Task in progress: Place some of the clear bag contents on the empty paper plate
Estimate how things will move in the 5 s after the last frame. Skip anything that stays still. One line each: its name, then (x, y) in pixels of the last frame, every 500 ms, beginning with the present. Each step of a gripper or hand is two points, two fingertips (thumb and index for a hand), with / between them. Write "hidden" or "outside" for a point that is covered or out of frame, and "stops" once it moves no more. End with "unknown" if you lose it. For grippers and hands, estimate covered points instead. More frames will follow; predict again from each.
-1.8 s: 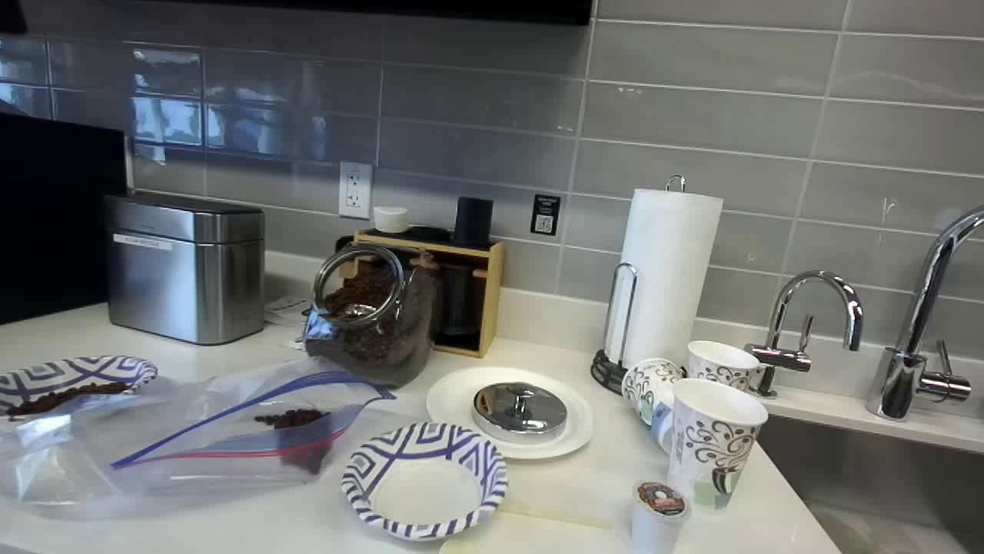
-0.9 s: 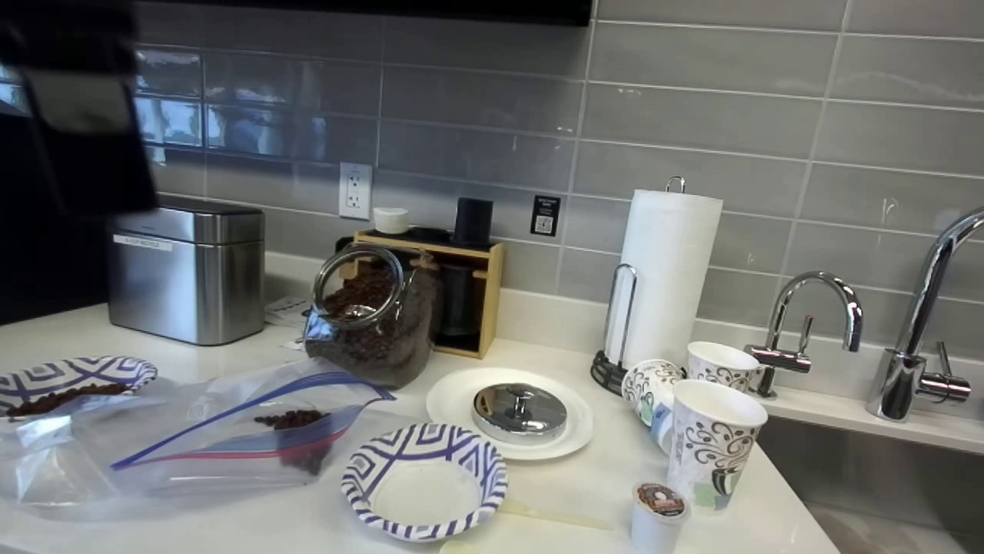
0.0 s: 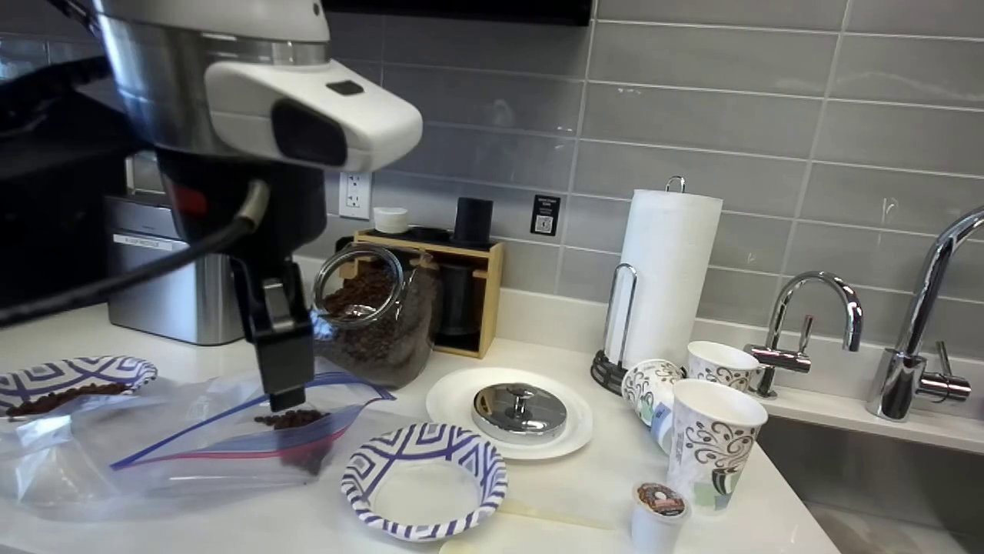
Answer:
gripper: (288, 405)/(274, 360) (281, 409)/(278, 397) (268, 413)/(268, 412) (282, 417)/(282, 416) (305, 404)/(304, 403) (320, 414)/(319, 411) (342, 427)/(327, 384) (338, 429)/(313, 362) (333, 425)/(314, 376) (316, 411)/(311, 400) (315, 437)/(295, 398)

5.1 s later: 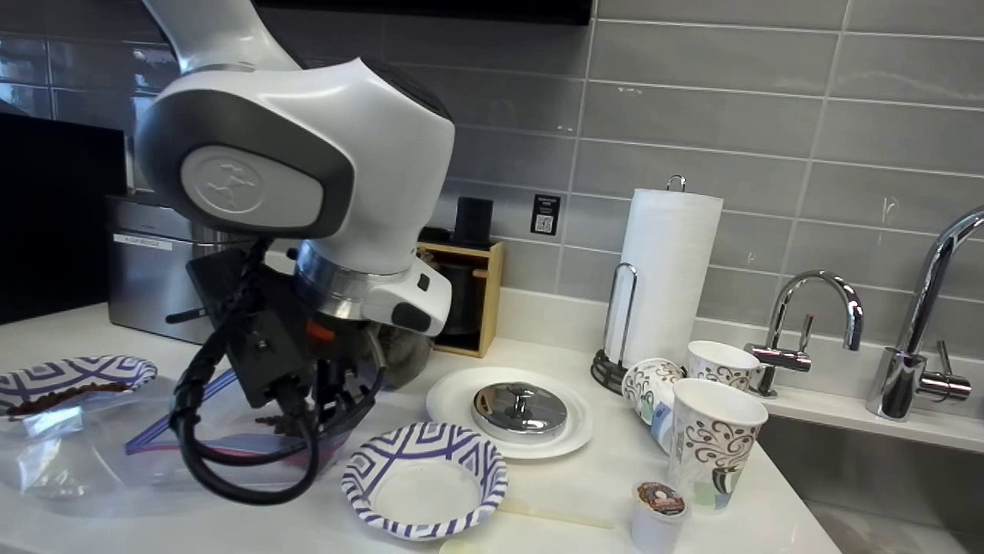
gripper: (317, 439)/(296, 401) (319, 441)/(296, 409) (315, 443)/(293, 418) (317, 450)/(292, 424) (320, 446)/(297, 422) (315, 444)/(293, 422) (305, 441)/(298, 435) (303, 438)/(300, 436) (306, 438)/(305, 438) (319, 422)/(318, 421) (327, 383)/(327, 382)

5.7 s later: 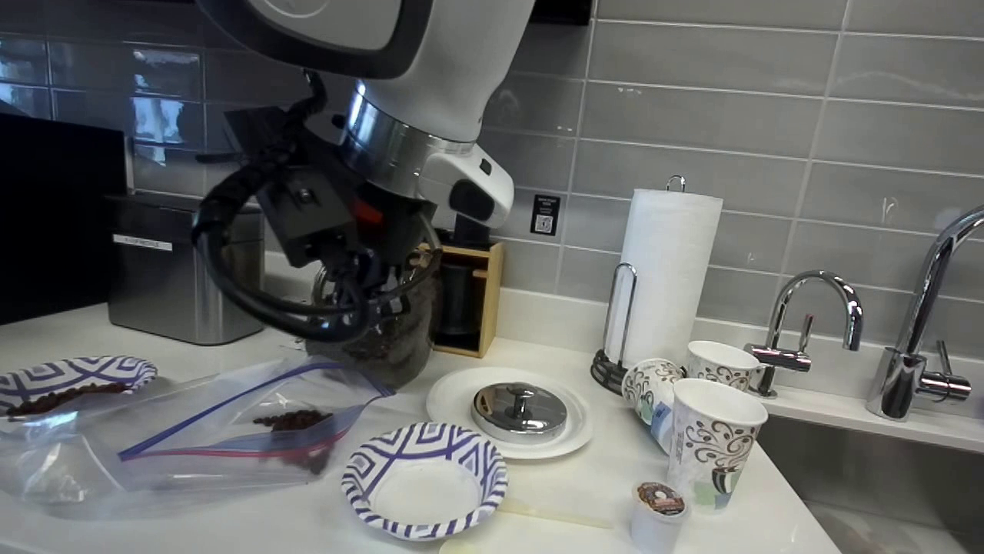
human hand on the right: outside outside (161, 162)/(201, 157) (95, 129)/(128, 128) (37, 100)/(65, 103) outside outside outside outside outside outside
gripper: (340, 334)/(340, 334) (333, 355)/(333, 355) (358, 405)/(357, 405) (396, 441)/(396, 440) (422, 465)/(391, 441) (430, 462)/(370, 413) (355, 423)/(330, 391) (310, 406)/(310, 405) (297, 411)/(297, 410) (300, 418)/(295, 410) (313, 431)/(288, 390)

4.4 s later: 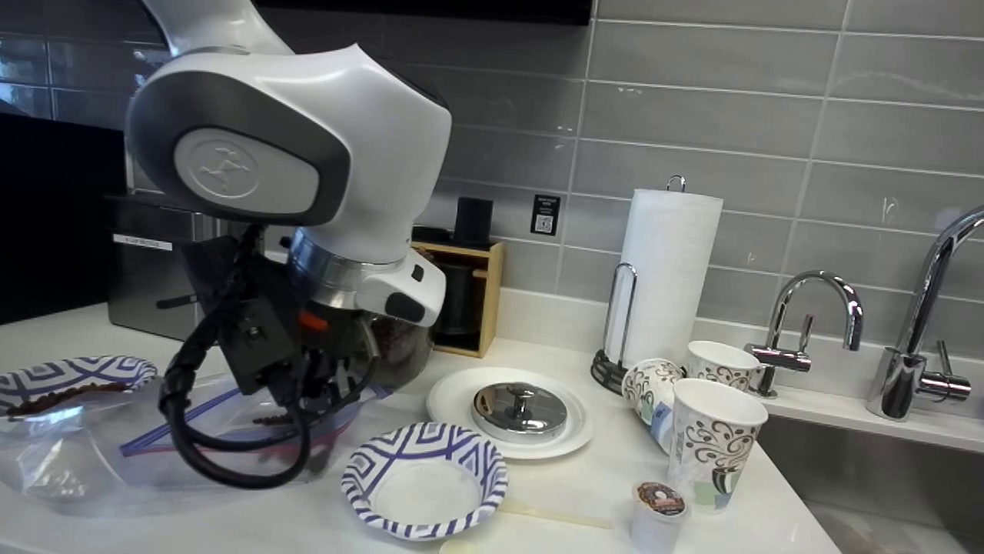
pinch of brown coffee beans: hidden (298, 419) (298, 419) hidden hidden hidden (298, 418) (297, 418) (302, 407) (314, 380) (340, 352)
gripper: (297, 414)/(296, 411) (311, 430)/(290, 394) (311, 439)/(277, 387) (307, 444)/(279, 409) (309, 451)/(277, 417) (310, 449)/(279, 422) (297, 442)/(292, 438) (297, 442)/(292, 438) (311, 429)/(307, 424) (318, 381)/(314, 375) (344, 341)/(340, 335)

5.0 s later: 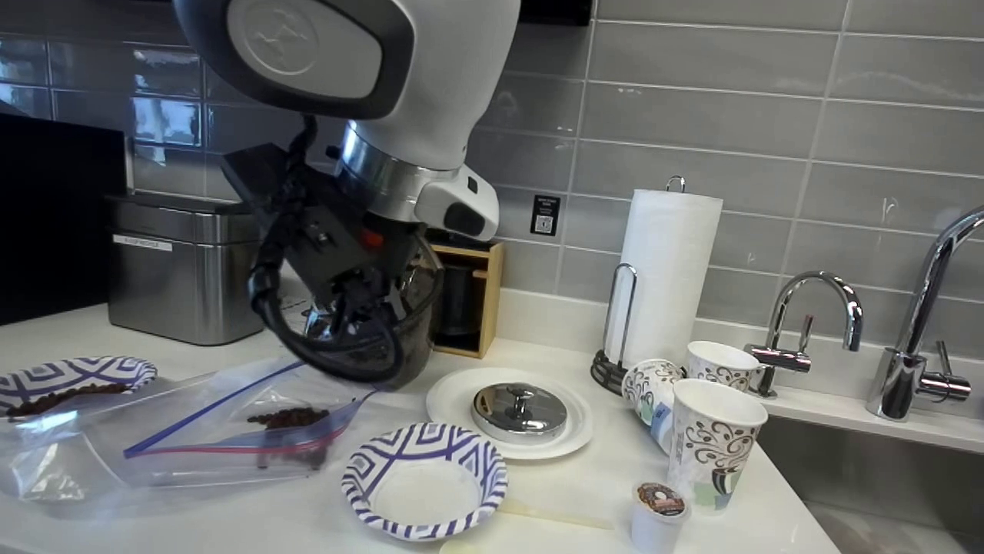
pinch of brown coffee beans: (340, 352) (370, 358) (377, 434) (384, 510) (420, 523) stops
gripper: (344, 341)/(340, 335) (378, 358)/(371, 354) (402, 391)/(395, 387) (427, 423)/(398, 408) (456, 431)/(382, 395) (440, 428)/(379, 392) (352, 383)/(340, 369) (307, 379)/(306, 379) (284, 402)/(283, 402) (292, 410)/(292, 409) (298, 420)/(294, 415)

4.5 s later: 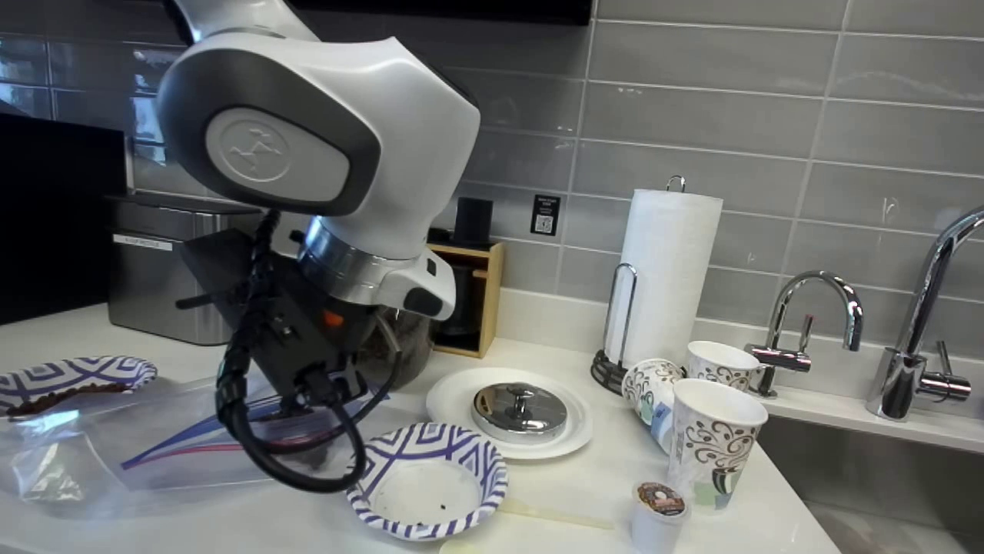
gripper: (291, 410)/(290, 409) (298, 418)/(296, 416) (310, 434)/(280, 397) (317, 440)/(272, 382) (302, 433)/(284, 411) (307, 422)/(307, 422) (304, 418)/(303, 417) (306, 426)/(291, 409) (312, 431)/(285, 399) (303, 428)/(292, 416) (299, 425)/(297, 422)

